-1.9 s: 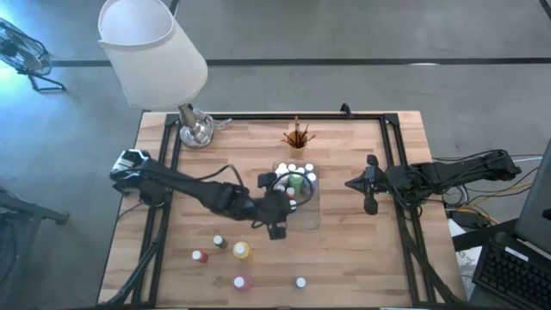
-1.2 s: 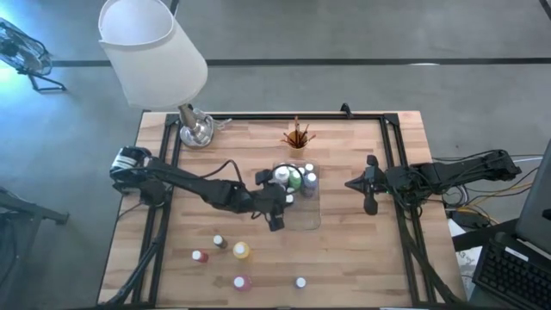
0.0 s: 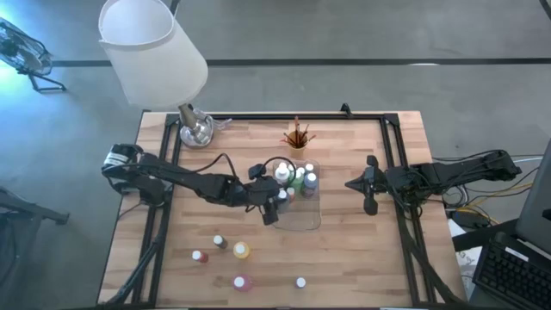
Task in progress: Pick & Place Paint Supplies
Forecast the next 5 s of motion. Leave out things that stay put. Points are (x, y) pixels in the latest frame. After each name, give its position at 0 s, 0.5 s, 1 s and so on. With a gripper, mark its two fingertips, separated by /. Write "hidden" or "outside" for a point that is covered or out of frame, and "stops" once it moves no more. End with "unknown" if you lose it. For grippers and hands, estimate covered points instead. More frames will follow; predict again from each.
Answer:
robot's left gripper: (281, 186)/(285, 198) (281, 182)/(284, 195) (266, 171)/(268, 186) (241, 156)/(242, 171) (240, 156)/(241, 171) (243, 158)/(245, 174) stops
robot's right gripper: (345, 185)/(345, 185) (345, 185)/(345, 185) (341, 196)/(341, 196) (326, 221)/(326, 221) (319, 258)/(319, 255) (310, 278)/(309, 265) (307, 288)/(306, 273) (304, 290)/(303, 274) (302, 289)/(301, 273) stops

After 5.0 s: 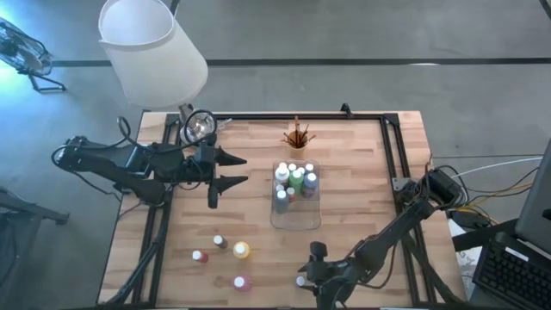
small purple paint bottle: (300, 282) (300, 281) (299, 282) (297, 257) (298, 237) (299, 216) (300, 199) stops
robot's right gripper: (300, 286)/(298, 272) (299, 284)/(298, 271) (299, 283)/(298, 277) (298, 261)/(298, 254) (299, 209)/(301, 203) (300, 200)/(304, 195) (298, 198)/(301, 193) (297, 195)/(300, 190) (294, 196)/(301, 186) (291, 204)/(294, 194) (284, 249)/(284, 238)

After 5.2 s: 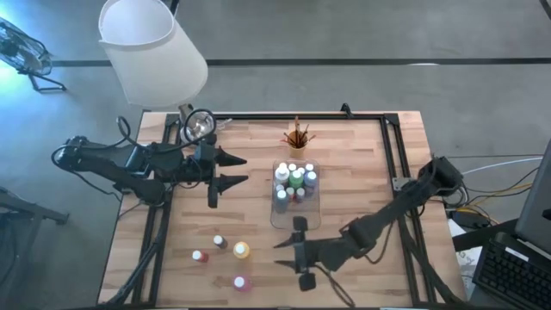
yellow paint bottle: (242, 251) (242, 251) (242, 251) (242, 251) (242, 251) (241, 250) (241, 249) (245, 251) (256, 251) (274, 233) (295, 208)
robot's right gripper: (276, 260)/(275, 248) (254, 263)/(253, 248) (247, 258)/(247, 244) (243, 257)/(243, 240) (242, 257)/(242, 242) (241, 257)/(241, 242) (240, 251)/(240, 244) (242, 253)/(241, 247) (254, 256)/(253, 250) (284, 235)/(284, 228) (301, 203)/(303, 198)

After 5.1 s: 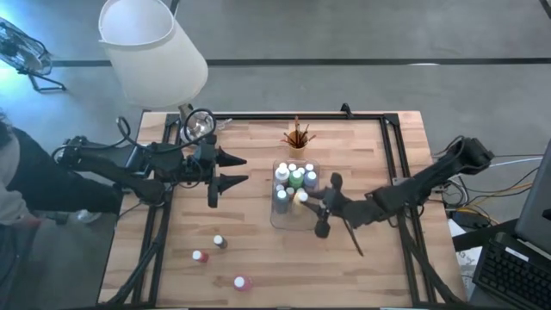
robot's left gripper: (246, 160)/(248, 175) (246, 160)/(248, 175) (246, 160)/(248, 175) (246, 160)/(248, 175) (246, 160)/(248, 175) (252, 177)/(252, 193) (232, 240)/(233, 256) (229, 282)/(228, 299) (225, 301)/outside (230, 296)/outside (228, 289)/(228, 308)
robot's right gripper: (301, 200)/(303, 195) (297, 197)/(299, 193) (295, 199)/(298, 191) (306, 207)/(309, 195) (322, 222)/(322, 215) stops

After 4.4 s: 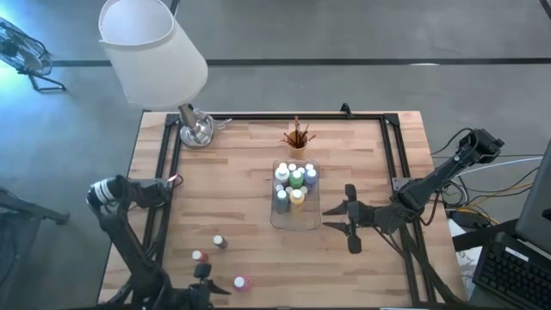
pink paint bottle: (242, 283) (242, 283) (242, 283) (243, 282) (245, 280) (249, 278) (253, 275) (262, 271) (275, 263) (282, 257) (286, 254)
robot's left gripper: (230, 296)/outside (228, 293)/(227, 308) (232, 280)/(234, 301) (236, 269)/(239, 292) (246, 265)/(248, 289) (250, 260)/(252, 283) (254, 267)/(255, 281) (269, 265)/(269, 278) (281, 258)/(281, 272) (289, 251)/(289, 265) (294, 244)/(294, 257)
robot's right gripper: (323, 223)/(322, 215) (323, 222)/(322, 217) (323, 223)/(322, 215) (323, 225)/(322, 214) (323, 224)/(322, 215) (323, 224)/(322, 215) (322, 225)/(322, 214) (314, 238)/(312, 229) (301, 256)/(299, 241) (292, 267)/(288, 248) (285, 262)/(283, 245)

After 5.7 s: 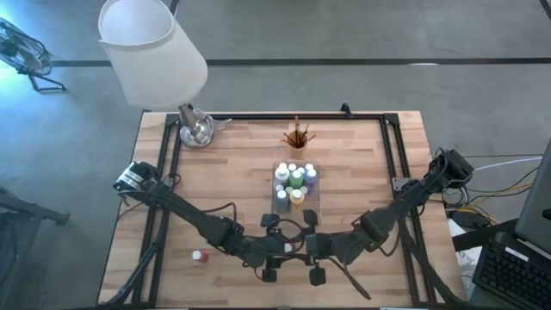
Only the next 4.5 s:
pink paint bottle: (288, 249) (288, 249) (289, 248) (296, 239) (309, 218) (314, 204) (313, 200) stops
robot's left gripper: (294, 242)/(294, 255) (294, 243)/(294, 257) (295, 242)/(294, 264) (273, 229)/(276, 252) (265, 222)/(272, 244) (268, 223)/(275, 245) stops
robot's right gripper: (284, 253)/(283, 244) (284, 253)/(283, 244) (284, 253)/(283, 245) (291, 247)/(291, 239) (309, 217)/(310, 210) (316, 200)/(318, 193) (314, 197)/(316, 191) (312, 199)/(314, 193) (306, 198)/(309, 191) (308, 197)/(311, 186)

